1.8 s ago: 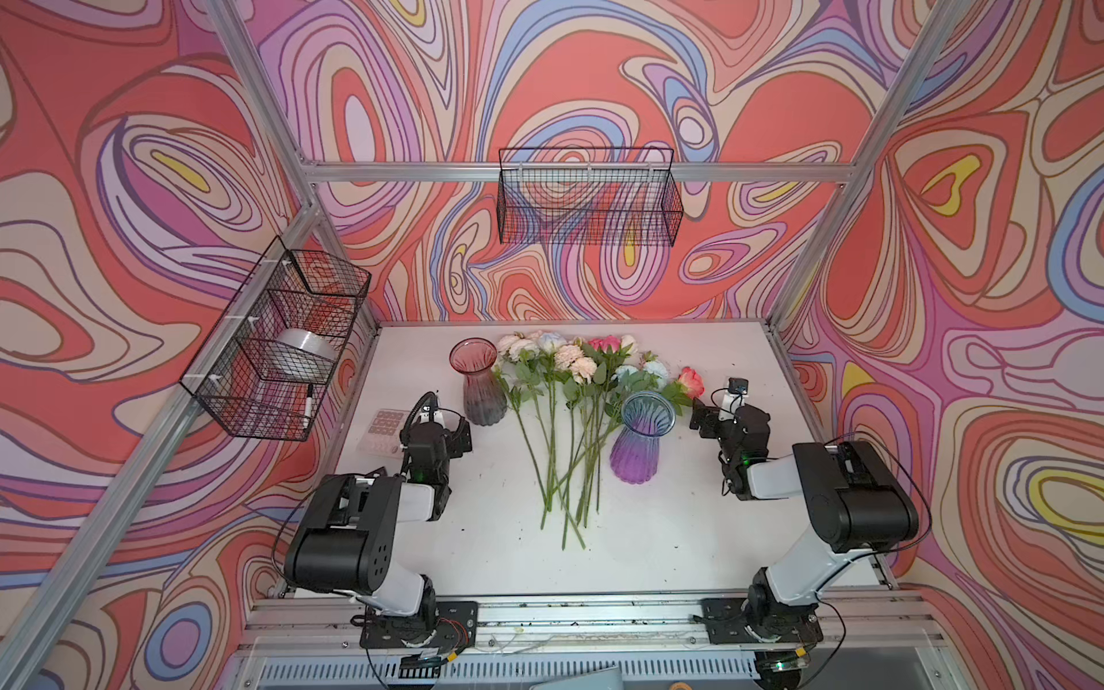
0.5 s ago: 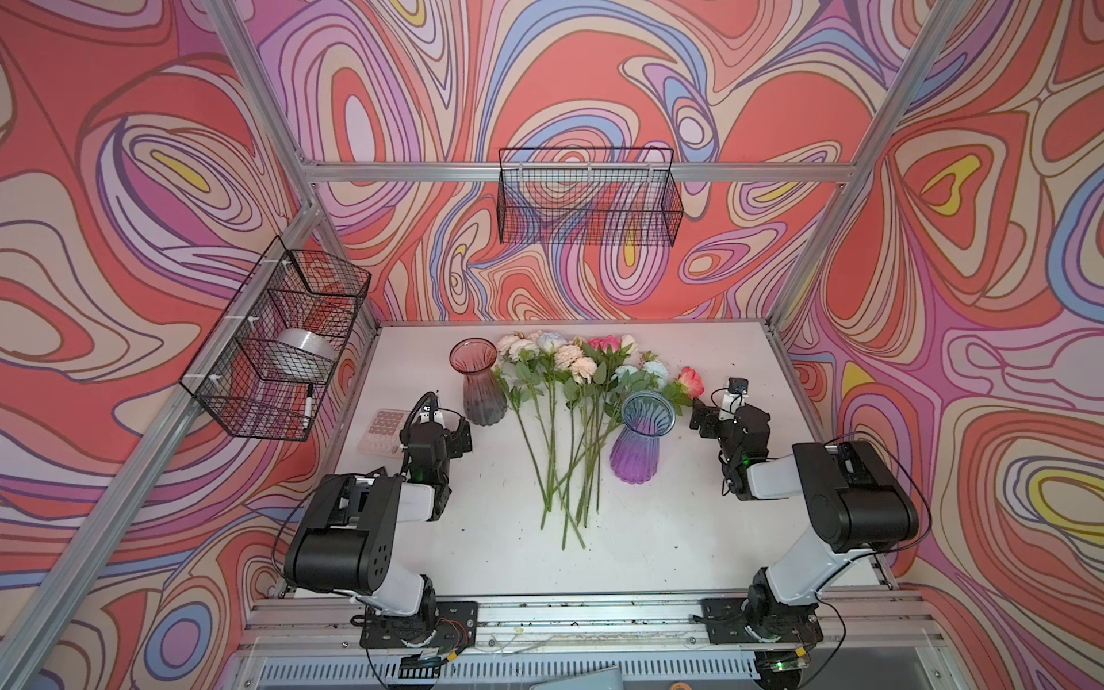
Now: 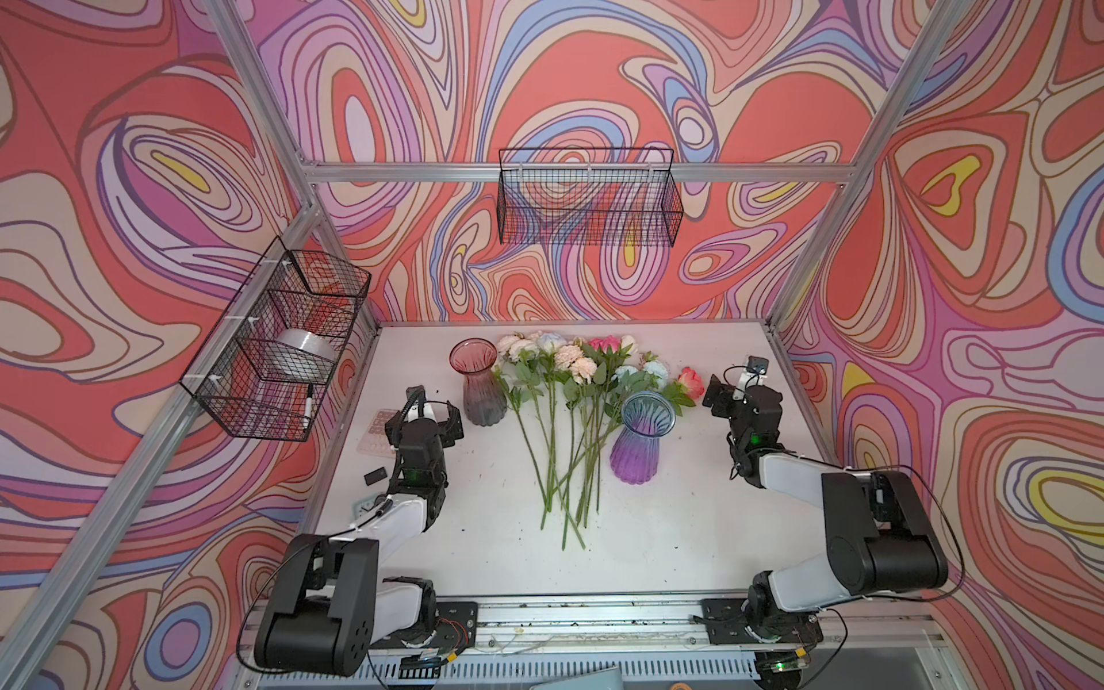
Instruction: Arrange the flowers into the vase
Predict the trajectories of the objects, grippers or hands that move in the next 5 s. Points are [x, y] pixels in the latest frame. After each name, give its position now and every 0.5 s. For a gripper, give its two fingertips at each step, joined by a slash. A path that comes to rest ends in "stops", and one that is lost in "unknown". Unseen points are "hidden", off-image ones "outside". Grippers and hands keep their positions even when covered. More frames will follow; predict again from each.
purple and blue glass vase: [640, 438] [640, 438] [640, 438] [640, 438] [640, 438] [640, 438] [638, 435] [643, 430] [664, 430] [685, 430] [694, 430]
robot's left gripper: [401, 412]/[447, 403] [359, 407]/[413, 389] [317, 452]/[365, 420] [391, 430]/[420, 413] [449, 420]/[471, 408] [477, 416]/[498, 406] [484, 418]/[505, 408] [489, 418]/[511, 409] [522, 414]/[543, 411] [548, 434]/[570, 434] [577, 437]/[593, 440]
robot's right gripper: [712, 377]/[754, 384] [730, 345]/[773, 360] [717, 367]/[732, 378] [684, 368]/[702, 375] [672, 405]/[691, 409] [662, 410]/[678, 413] [660, 411]/[666, 412] [662, 404]/[664, 404] [721, 411]/[723, 412] [719, 414]/[727, 418] [751, 390]/[761, 395]

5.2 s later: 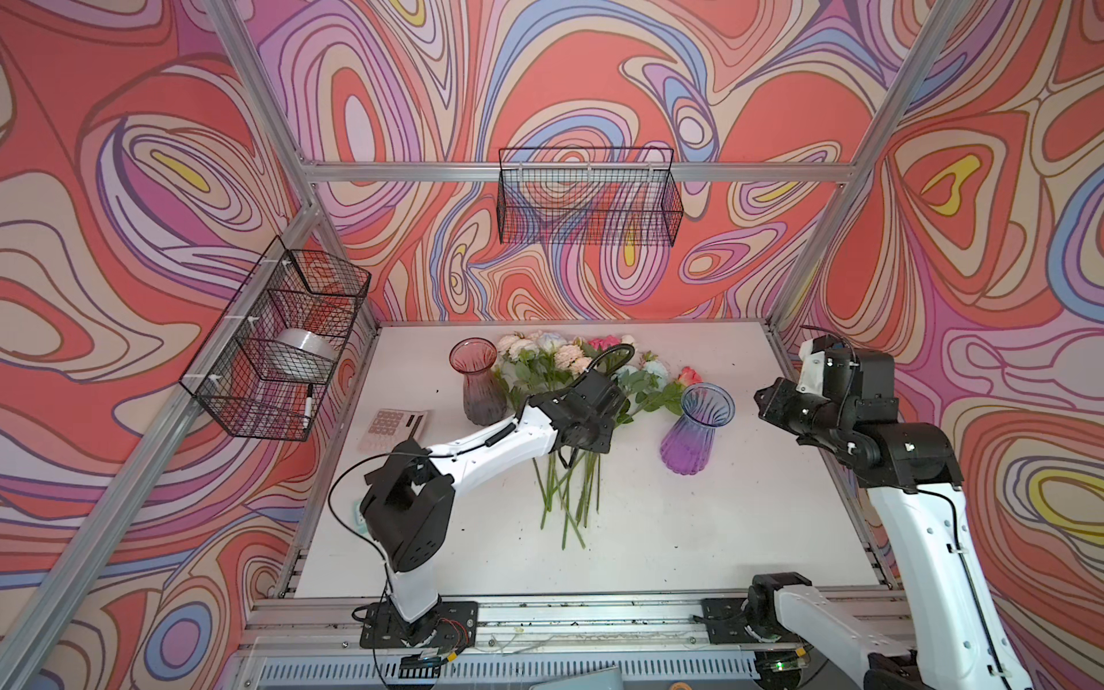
pink rose: [602, 416] [602, 416] [602, 416] [600, 416] [600, 397] [619, 371] [644, 359] [654, 361] [659, 364] [716, 298] [773, 246]
robot's left gripper: [592, 434]/[604, 436] [610, 415]/[619, 418] [600, 413]/[607, 415] [602, 419]/[604, 420] [610, 385]/[612, 386] [616, 385]/[617, 386] [654, 383]/[655, 384] [653, 388]/[655, 389] [641, 383]/[658, 392] [570, 385]/[603, 402] [556, 400]/[589, 414]
robot's right gripper: [757, 395]/[762, 397] [740, 412]/[745, 414] [737, 413]/[742, 415] [736, 412]/[741, 414] [733, 409]/[738, 412] [713, 375]/[726, 381] [660, 367]/[670, 369] [644, 360]/[648, 361] [644, 360]/[645, 360] [690, 293]/[690, 293] [755, 270]/[755, 270]

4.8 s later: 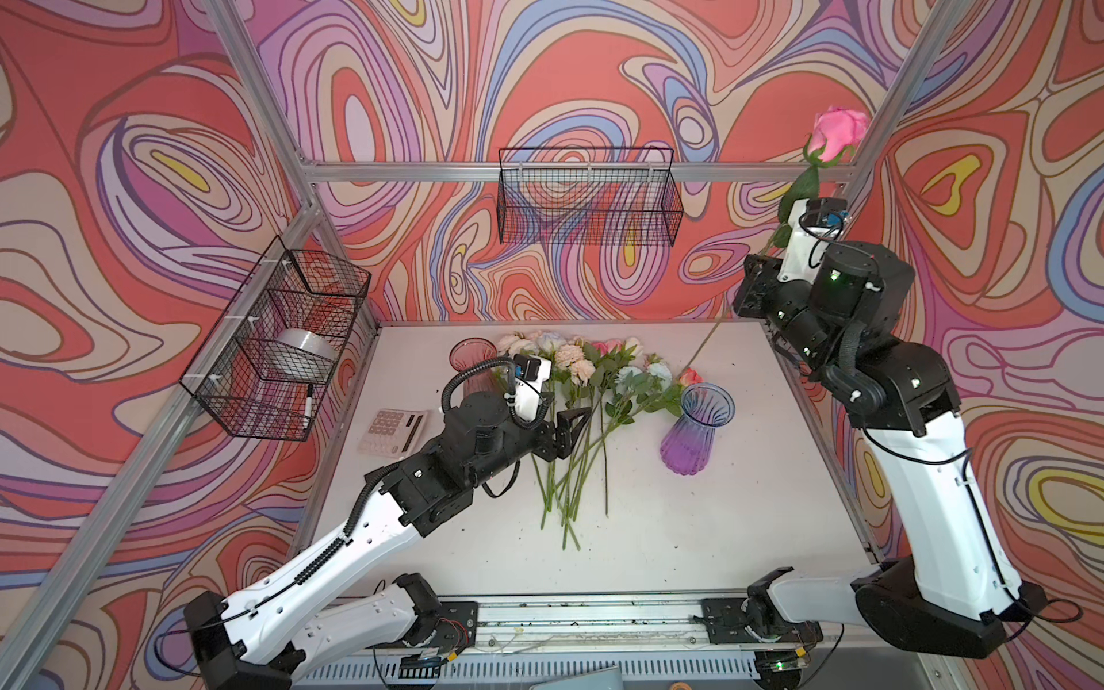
pink rose: [776, 240] [766, 258] [800, 235] [747, 299] [704, 346] [693, 345] stops
peach flower stem with two blooms: [574, 419] [574, 419] [574, 419] [574, 419] [574, 419] [574, 419] [574, 419] [574, 419] [574, 419] [577, 396] [587, 374]
robot's left gripper: [555, 395]/[589, 411] [557, 407]/[590, 421] [559, 409]/[592, 424] [563, 413]/[595, 427] [568, 418]/[599, 432] [575, 429]/[603, 438] [584, 432]/[598, 435] [577, 428]/[588, 430] [571, 434]/[577, 435] [579, 417]/[581, 417] [576, 423]/[578, 424]
robot's right gripper: [748, 260]/[748, 260] [750, 284]/[750, 284] [779, 255]/[779, 255] [721, 326]/[723, 326] [715, 354]/[729, 354] [739, 366]/[755, 368] [720, 413]/[733, 416] [701, 417]/[711, 419] [693, 417]/[703, 418] [702, 412]/[710, 414] [672, 405]/[687, 407]

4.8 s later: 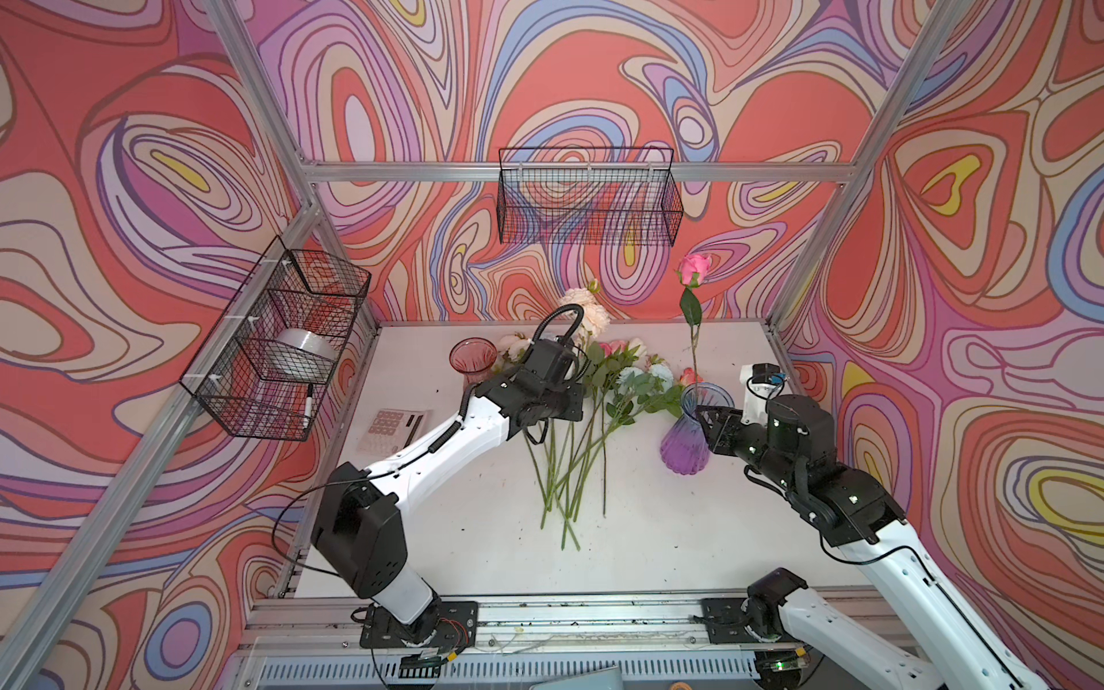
peach flower stem with two blooms: [574, 379] [601, 367] [628, 355] [634, 354] [682, 321] [778, 260] [732, 311] [719, 342] stops
robot's left gripper: [577, 400]/[579, 400] [603, 410]/[605, 411] [629, 404]/[631, 405] [630, 404]/[632, 406] [586, 401]/[615, 419] [570, 405]/[601, 422] [568, 407]/[599, 424] [570, 413]/[600, 429] [561, 418]/[592, 429] [547, 423]/[559, 425] [535, 429]/[549, 428]
robot's right gripper: [697, 409]/[707, 410] [656, 393]/[669, 393] [622, 391]/[630, 389] [623, 381]/[623, 381] [660, 347]/[661, 347] [767, 293]/[767, 293] [728, 338]/[728, 338] [712, 369]/[724, 371] [741, 361]/[758, 364] [720, 412]/[724, 412] [710, 410]/[715, 410]

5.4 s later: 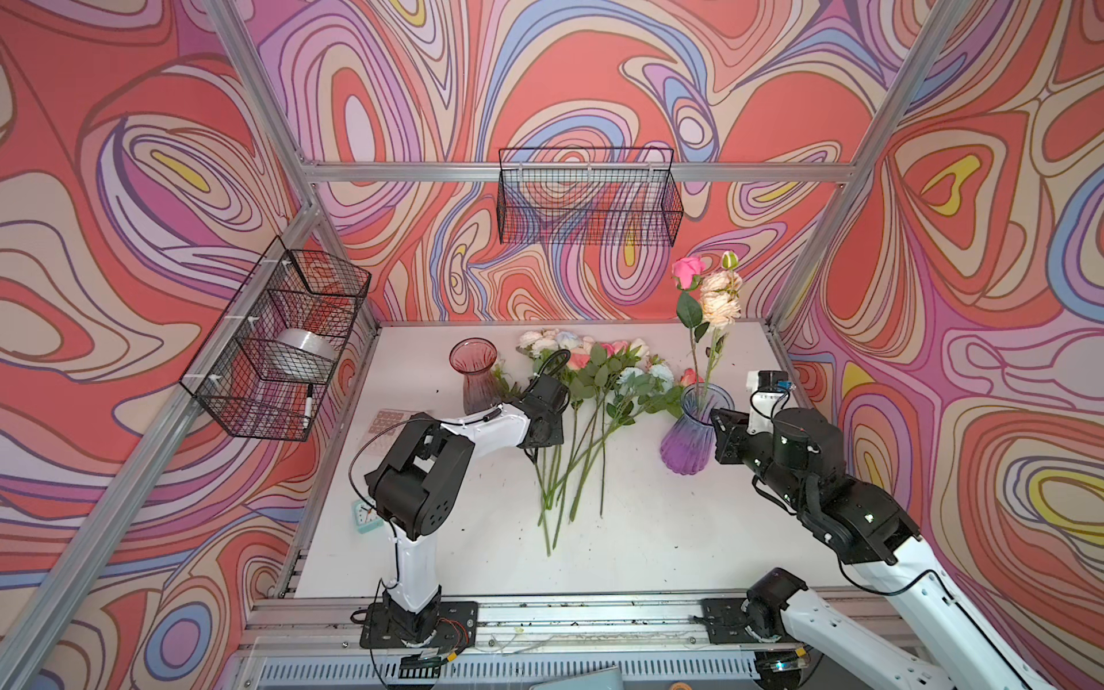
white flower stem with two blooms: [538, 430] [541, 412] [557, 382] [614, 355] [628, 345] [628, 347] [688, 285] [847, 177] [800, 214] [774, 288] [764, 324]
robot's left gripper: [546, 435]/[548, 435] [551, 414]/[553, 413] [555, 415]/[556, 416] [606, 407]/[607, 409] [618, 406]/[619, 407] [615, 402]/[621, 407] [564, 398]/[593, 416] [550, 399]/[581, 416] [551, 402]/[582, 420] [555, 408]/[585, 424] [558, 411]/[588, 427]
robot's right gripper: [712, 411]/[718, 412] [712, 412]/[718, 412] [693, 410]/[706, 409] [642, 389]/[654, 384] [614, 385]/[621, 381] [609, 380]/[609, 380] [647, 331]/[647, 331] [775, 253]/[775, 253] [758, 290]/[758, 290] [740, 346]/[740, 346] [721, 371]/[726, 372]

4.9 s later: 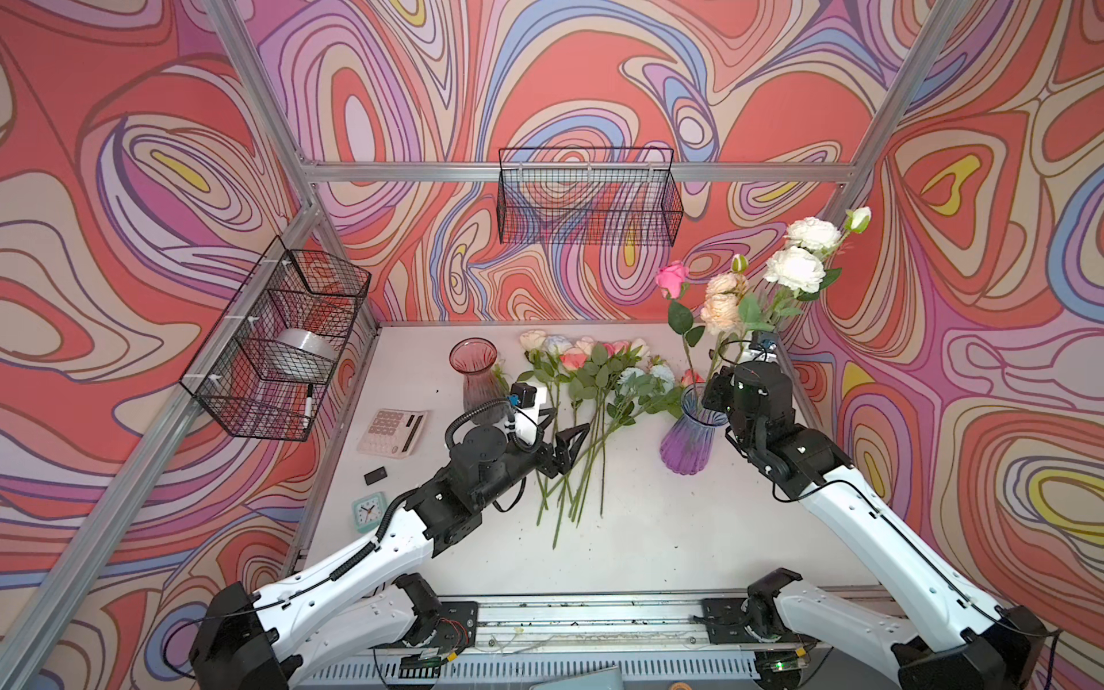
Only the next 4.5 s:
white flower stem with two blooms: [766, 324] [752, 320] stops
pale blue rose: [555, 421] [555, 421] [555, 421] [555, 421] [555, 421] [553, 424] [550, 414] [576, 393] [605, 373] [614, 367]
robot's left gripper: [558, 411]/[588, 427] [560, 413]/[590, 428] [555, 414]/[586, 425] [563, 414]/[576, 416] [556, 438]/[566, 438] [557, 440]/[559, 440] [549, 421]/[550, 421] [571, 417]/[573, 417] [597, 414]/[598, 414] [600, 417]/[601, 417]
robot's right gripper: [723, 369]/[727, 370] [721, 372]/[731, 375] [723, 378]/[739, 381] [730, 397]/[734, 397] [720, 408]/[725, 409] [718, 408]/[724, 408] [718, 406]/[723, 406] [708, 402]/[716, 402] [648, 391]/[660, 392] [602, 380]/[615, 381]

